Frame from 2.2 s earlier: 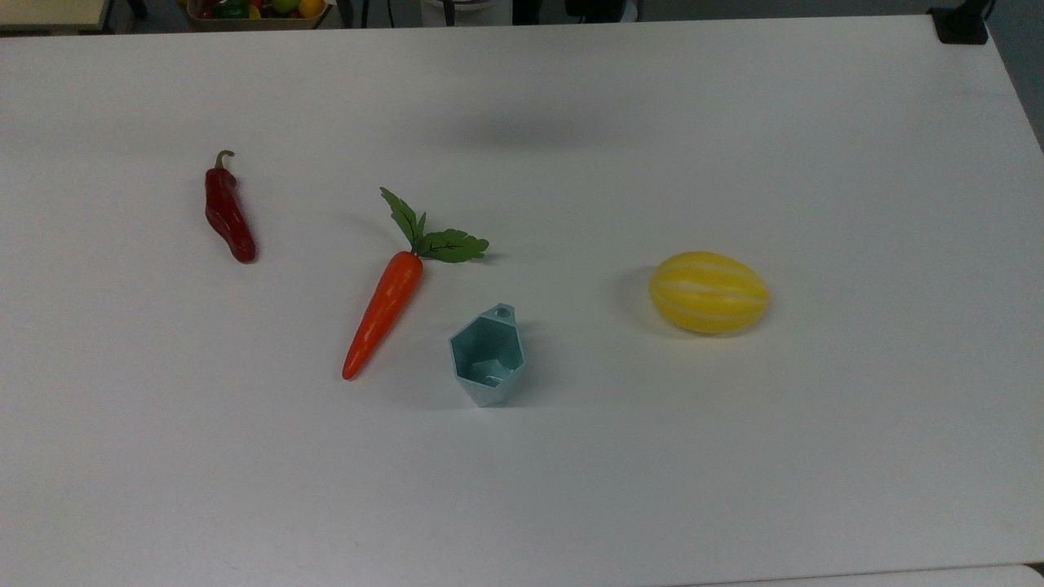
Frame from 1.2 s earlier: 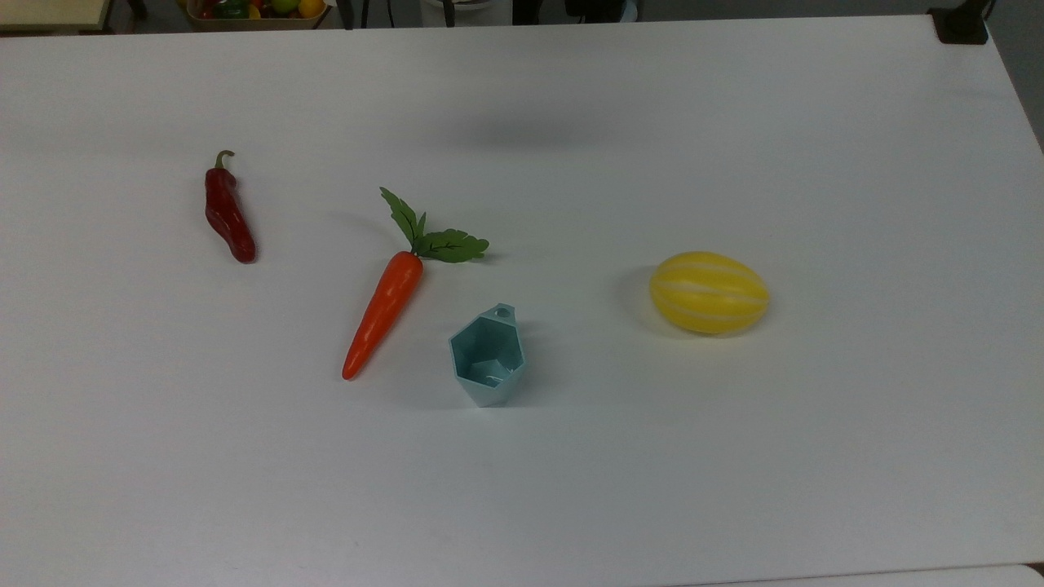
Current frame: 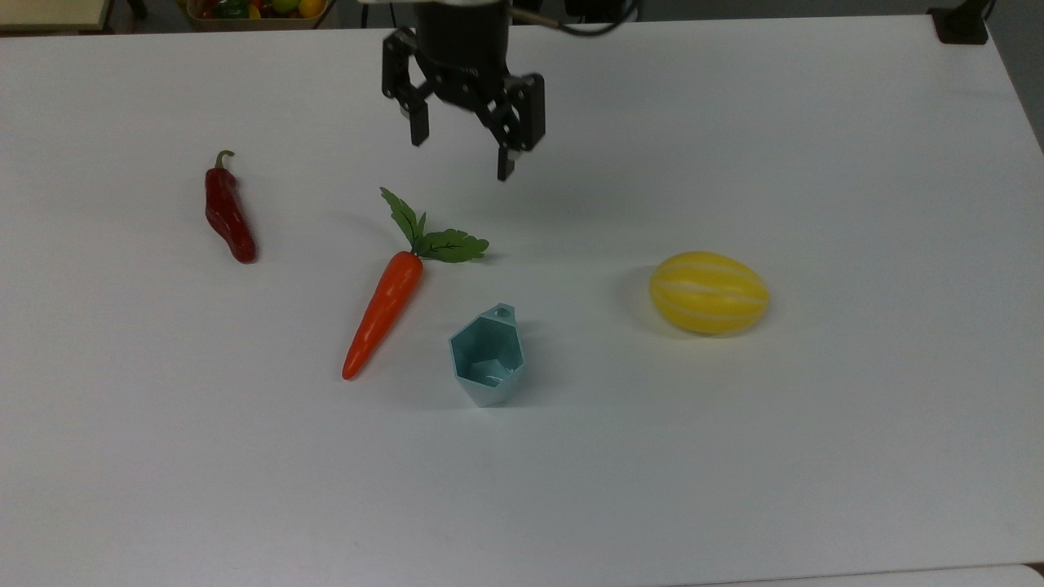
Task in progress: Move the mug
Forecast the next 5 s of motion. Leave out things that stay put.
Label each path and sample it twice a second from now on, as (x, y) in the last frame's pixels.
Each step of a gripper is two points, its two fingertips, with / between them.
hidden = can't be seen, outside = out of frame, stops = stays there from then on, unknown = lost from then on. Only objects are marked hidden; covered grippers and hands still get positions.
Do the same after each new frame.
teal hexagonal mug: (488, 355) (488, 355) (488, 355) (488, 355) (488, 355) (487, 358) (483, 363) (465, 360) (442, 329) (442, 241) (464, 136)
gripper: (422, 141)/(500, 171) (458, 226)/(519, 254) (479, 284)/(527, 305) (485, 311)/(531, 332) (490, 325)/(525, 341) (493, 334)/(523, 347) (498, 339)/(515, 346) (480, 342)/(497, 349) (459, 315)/(477, 323) (455, 214)/(476, 220) (450, 105)/(470, 105)

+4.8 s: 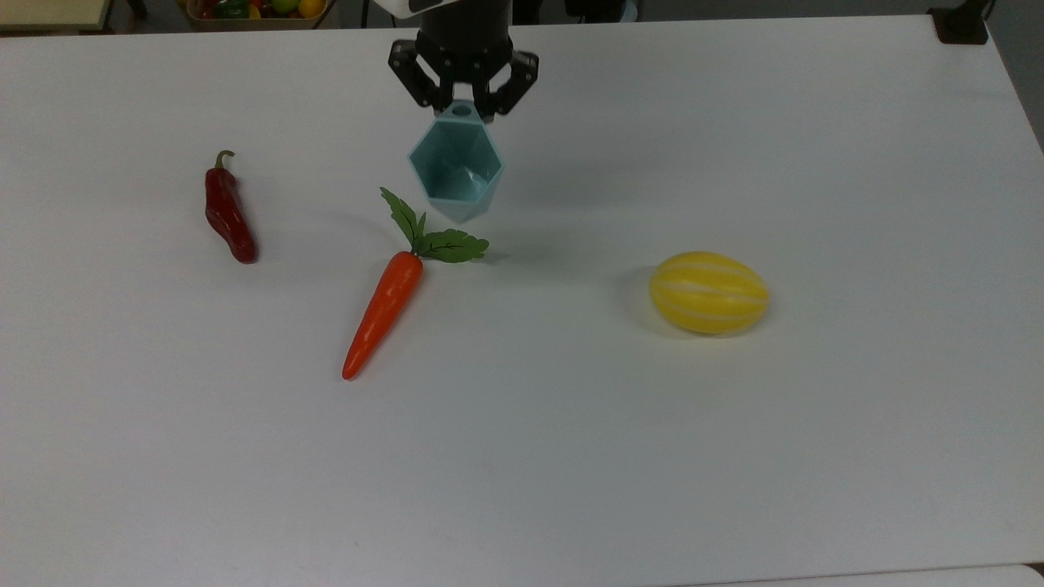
teal hexagonal mug: (457, 163) (460, 127) (448, 130) (448, 151) stops
gripper: (452, 135)/(473, 137) (439, 82)/(458, 80) (433, 102)/(450, 101) (435, 130)/(451, 129) (437, 134)/(453, 132) (428, 131)/(467, 128) (412, 106)/(479, 105) (396, 13)/(479, 15) outside (349, 1)/(440, 1) (339, 12)/(433, 11)

